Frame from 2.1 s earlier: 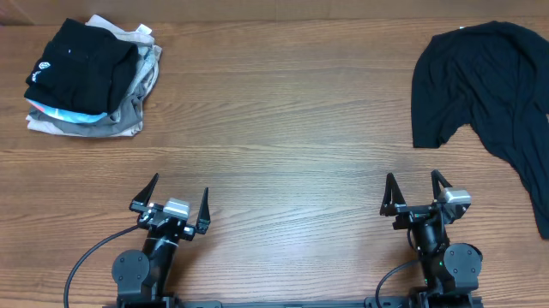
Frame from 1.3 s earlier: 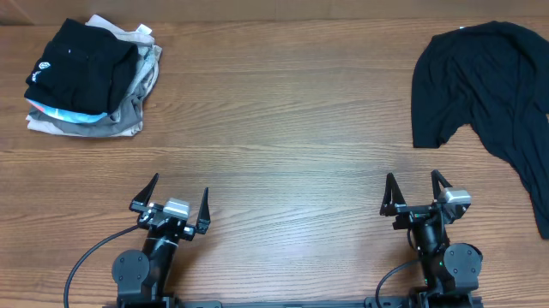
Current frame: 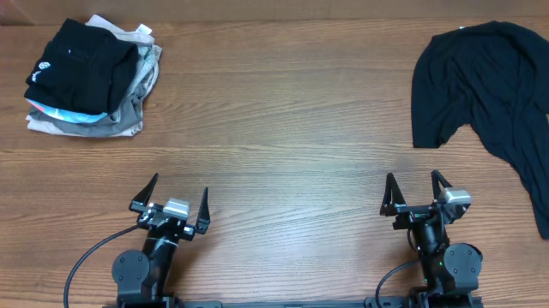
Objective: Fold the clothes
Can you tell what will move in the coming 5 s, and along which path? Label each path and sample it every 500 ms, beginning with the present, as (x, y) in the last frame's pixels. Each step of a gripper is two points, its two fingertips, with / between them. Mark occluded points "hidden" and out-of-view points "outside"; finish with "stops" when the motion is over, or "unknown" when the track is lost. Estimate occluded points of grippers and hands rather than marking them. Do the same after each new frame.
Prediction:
black t-shirt: (498, 94) (498, 94) (498, 94) (498, 94) (498, 94) (498, 94) (498, 94) (498, 94) (498, 94) (498, 94) (418, 108)
robot's left gripper: (157, 176)/(204, 188) (157, 176)/(204, 188) (157, 175)/(204, 187) (154, 176)/(202, 187) (154, 144)/(203, 159) (155, 119)/(201, 128) (174, 118)/(212, 118) (188, 130)/(221, 126) (191, 128)/(225, 126) (191, 126)/(225, 125) (174, 116)/(209, 111)
robot's right gripper: (389, 175)/(432, 172) (389, 175)/(432, 172) (391, 173)/(435, 169) (395, 171)/(440, 167) (406, 146)/(454, 145) (395, 104)/(442, 109) (382, 79)/(423, 88) (411, 102)/(439, 114) (417, 119)/(441, 128) (424, 127)/(432, 131) (359, 133)/(359, 133)

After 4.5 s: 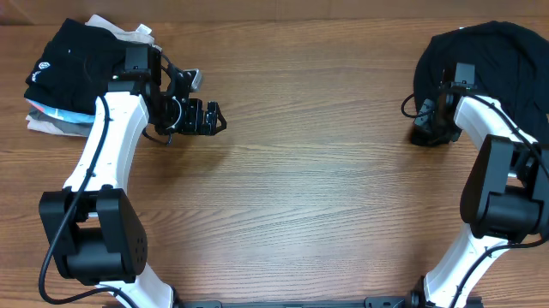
black t-shirt: (498, 94) (418, 108) (357, 120) (349, 125) (349, 125) (349, 125) (349, 125) (349, 125) (349, 124) (339, 121) (326, 122)
robot's left gripper: (191, 126)/(225, 125) (174, 116)/(209, 111) (164, 116)/(202, 111) (174, 118)/(212, 117) (212, 143)/(250, 151) (213, 139)/(249, 144) (221, 153)/(254, 160) (226, 161)/(249, 166) (238, 157)/(238, 157) (230, 96)/(231, 96) (224, 86)/(224, 86)
robot's right gripper: (424, 127)/(432, 131) (359, 133)/(359, 133) (249, 157)/(259, 155) (304, 122)/(341, 127) (360, 129)/(404, 138) (392, 163)/(438, 180) (377, 156)/(412, 171) (376, 161)/(409, 175) (385, 174)/(391, 176) (383, 191)/(389, 193) (359, 217)/(378, 225)

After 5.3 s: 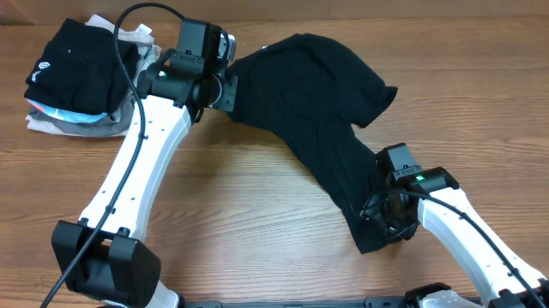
black t-shirt: (326, 122) (326, 122) (326, 122) (337, 122) (330, 126) (330, 126) (330, 126) (330, 126) (330, 126) (330, 127) (347, 115)
robot's left gripper: (219, 89)/(220, 89) (218, 89)/(218, 89) (218, 89)/(218, 89) (205, 94)/(206, 94) (197, 96)/(198, 96) (197, 97)/(198, 97) (197, 96)/(198, 96) (198, 95)/(198, 95) (197, 97)/(198, 97) (197, 97)/(197, 97) (155, 38)/(155, 38)
robot's right gripper: (370, 215)/(394, 228) (385, 207)/(410, 222) (394, 214)/(394, 214) (454, 137)/(454, 137) (446, 129)/(482, 159) (385, 170)/(418, 195) (361, 204)/(387, 226) (368, 213)/(390, 233) (369, 220)/(382, 233) (374, 224)/(374, 224) (477, 117)/(477, 117)

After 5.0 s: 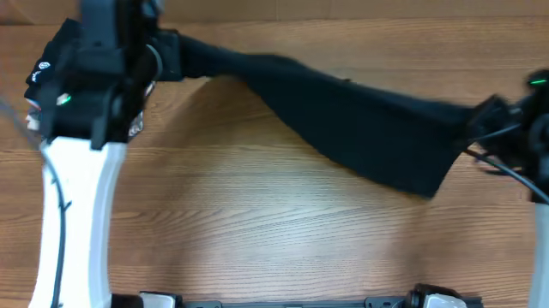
black t-shirt: (347, 115) (313, 96) (322, 121) (322, 56) (319, 27) (311, 34) (313, 43) (317, 41) (316, 64) (317, 43) (343, 10)
robot's left gripper: (155, 38)/(155, 38) (109, 9)/(109, 9) outside outside outside (147, 4)/(147, 4) outside outside outside outside outside
robot's right gripper: (477, 117)/(477, 117) outside outside outside outside (468, 12)/(468, 12) outside outside outside outside outside

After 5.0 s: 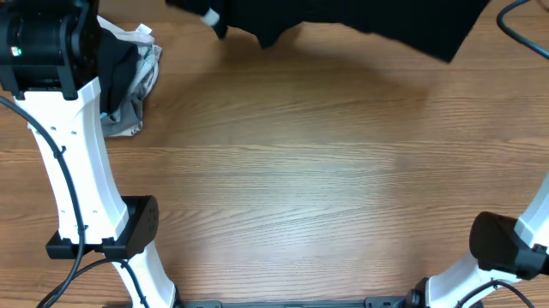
black t-shirt: (343, 10) (335, 75) (330, 80) (330, 80) (330, 80) (330, 80) (330, 80) (330, 80) (331, 80) (333, 80) (341, 76)
robot's left gripper: outside (126, 19)/(131, 18) (165, 40)/(165, 40) (262, 105)/(271, 107) (281, 137)/(293, 136) (276, 135)/(289, 134) (282, 137)/(292, 138) (281, 143)/(289, 143) (286, 143)/(286, 143) (288, 131)/(289, 131) (245, 88)/(245, 88)
robot's right gripper: outside (474, 22)/(474, 22) (465, 57)/(465, 57) (465, 58)/(465, 58) (465, 58)/(465, 58) (465, 58)/(465, 58) (467, 59)/(468, 59) (467, 59)/(468, 59) (467, 59)/(468, 59) (475, 59)/(475, 60) (483, 56)/(483, 57)

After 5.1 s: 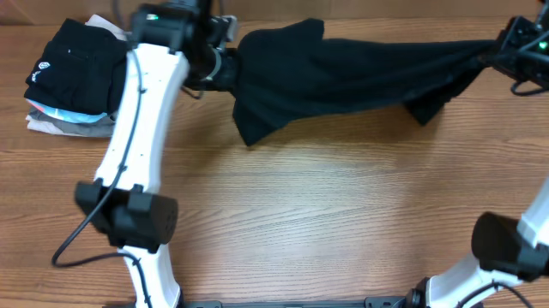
black t-shirt: (343, 75) (326, 104) (326, 122) (327, 137) (326, 144) (324, 149) (325, 151) (325, 155) (324, 161) stops
robot's left gripper: (230, 83)/(230, 83) (203, 95)/(204, 95) (203, 114)/(203, 114) (198, 132)/(198, 132) (181, 139)/(181, 139) (173, 142)/(173, 142) (178, 160)/(178, 160) (190, 187)/(190, 187) (186, 213)/(201, 212) (180, 176)/(215, 172) (226, 78)/(263, 89)
robot's right gripper: (490, 55)/(490, 55) (463, 120)/(463, 120) (442, 187)/(443, 187) (409, 249)/(410, 249) (415, 261)/(415, 261) (412, 270)/(412, 270) (410, 268)/(413, 271) (408, 259)/(412, 263) (396, 245)/(423, 268) (391, 182)/(425, 208) (381, 140)/(416, 158)

